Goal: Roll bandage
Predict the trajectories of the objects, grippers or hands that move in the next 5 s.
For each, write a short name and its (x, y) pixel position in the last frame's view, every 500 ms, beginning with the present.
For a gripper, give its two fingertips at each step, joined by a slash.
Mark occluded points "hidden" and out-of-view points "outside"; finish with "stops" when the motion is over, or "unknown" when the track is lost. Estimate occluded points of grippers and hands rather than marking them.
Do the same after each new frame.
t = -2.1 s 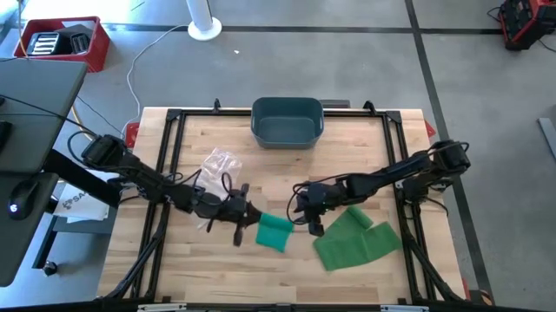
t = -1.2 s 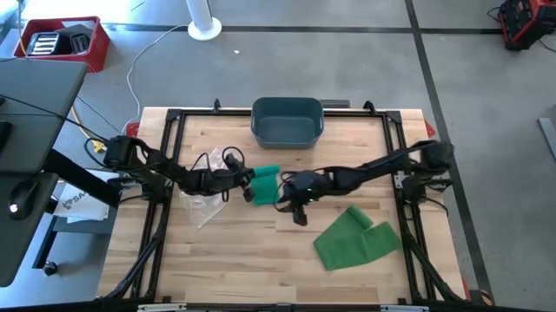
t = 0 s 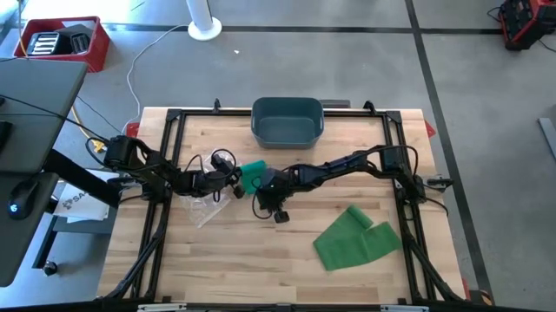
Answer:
robot's right gripper: (261, 208)/(261, 208) (256, 186)/(256, 184) (264, 202)/(264, 202) (257, 196)/(257, 196) (254, 195)/(254, 195) (261, 199)/(261, 199) (257, 192)/(257, 188) (265, 199)/(265, 199) (259, 199)/(259, 198) (255, 186)/(254, 181) (269, 198)/(268, 194)

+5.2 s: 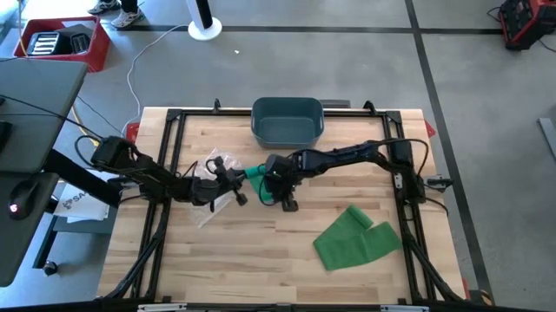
teal bandage: (260, 181) (262, 182) (265, 182) (268, 183) (271, 182) (273, 179) (275, 177) (277, 178) (276, 178) (275, 179) (275, 183)
robot's left gripper: (251, 170)/(252, 170) (255, 172)/(256, 172) (247, 171)/(247, 171) (261, 184)/(262, 185) (259, 174)/(260, 175) (263, 172)/(263, 173) (267, 174)/(267, 174) (268, 171)/(268, 171) (268, 172)/(269, 172) (269, 179)/(269, 180) (269, 196)/(269, 196)
robot's right gripper: (275, 204)/(274, 200) (277, 204)/(277, 203) (280, 188)/(280, 188) (276, 172)/(276, 172) (279, 178)/(279, 178) (276, 184)/(276, 184) (273, 172)/(273, 172) (277, 191)/(277, 191) (270, 185)/(270, 185) (273, 173)/(273, 173) (273, 171)/(273, 171)

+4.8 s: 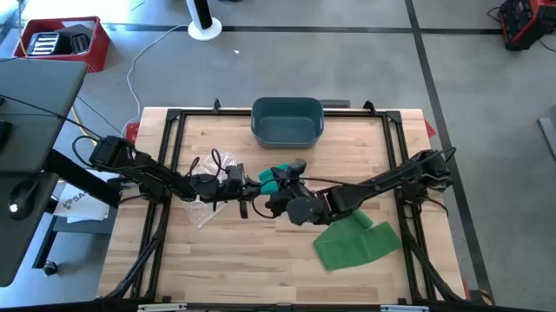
teal bandage: (275, 179) (275, 189) (275, 197) (275, 202) (275, 201) (275, 200) (275, 198) (276, 196) (278, 195) (285, 198) (295, 199)
robot's left gripper: (270, 188)/(270, 189) (269, 197)/(269, 198) (268, 199)/(268, 200) (268, 200)/(268, 200) (268, 201)/(268, 201) (267, 198)/(267, 198) (267, 197)/(267, 197) (268, 194)/(268, 194) (268, 193)/(268, 195) (260, 190)/(260, 192) (259, 207)/(258, 215)
robot's right gripper: (272, 168)/(272, 168) (275, 179)/(275, 179) (279, 190)/(279, 186) (284, 187)/(284, 177) (306, 206)/(306, 198) (300, 222)/(301, 212) (288, 211)/(291, 202) (285, 208)/(287, 199) (284, 200)/(284, 199) (290, 207)/(290, 206) (307, 201)/(307, 200)

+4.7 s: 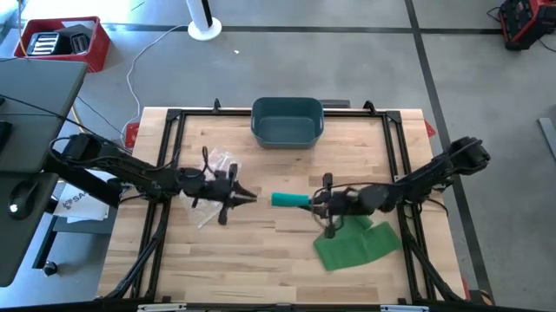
teal bandage: (290, 200) (298, 198) (297, 194) (297, 195) (296, 194) (288, 195) (287, 197) (285, 205) (280, 193) (283, 202) (284, 183)
robot's left gripper: (257, 199)/(257, 202) (270, 199)/(270, 211) (278, 198)/(279, 211) (278, 196)/(279, 209) (281, 193)/(282, 205) (281, 191)/(282, 204) (280, 199)/(280, 204) (276, 207)/(276, 207) (275, 196)/(275, 196) (277, 204)/(277, 204) (276, 186)/(277, 187)
robot's right gripper: (299, 206)/(299, 205) (307, 202)/(307, 201) (306, 200)/(306, 199) (306, 200)/(306, 199) (306, 199)/(306, 198) (295, 202)/(295, 202) (296, 200)/(295, 200) (302, 211)/(302, 201) (308, 219)/(308, 210) (299, 212)/(299, 204) (293, 208)/(294, 200)

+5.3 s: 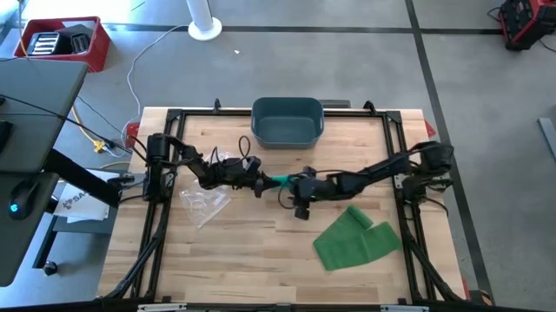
teal bandage: (284, 181) (283, 180) (283, 182) (282, 182) (281, 181) (281, 183) (282, 187) (283, 192) (288, 192) stops
robot's right gripper: (288, 198)/(290, 191) (287, 192)/(289, 186) (290, 213)/(290, 206) (288, 200)/(288, 193) (287, 191)/(288, 184) (289, 200)/(289, 199) (286, 196)/(286, 196) (287, 187)/(287, 187) (289, 208)/(289, 208) stops

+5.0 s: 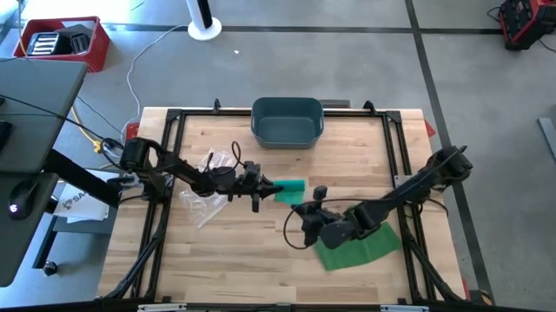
teal bandage: (289, 191) (288, 192) (288, 194) (288, 197) (290, 204) (293, 207) (295, 206) (296, 204) stops
robot's left gripper: (282, 187)/(282, 188) (282, 195)/(282, 195) (282, 197)/(282, 197) (282, 197)/(282, 198) (283, 201)/(283, 201) (290, 210)/(290, 210) (290, 209)/(290, 210) (291, 205)/(291, 206) (293, 211)/(293, 212) (295, 205)/(295, 205) (295, 207)/(295, 207)
robot's right gripper: (292, 206)/(292, 206) (291, 190)/(291, 190) (294, 185)/(294, 185) (291, 191)/(291, 191) (291, 203)/(292, 192) (287, 210)/(287, 202) (290, 211)/(291, 206) (295, 206)/(295, 206) (295, 197)/(295, 197) (293, 197)/(293, 196) (296, 193)/(296, 193)

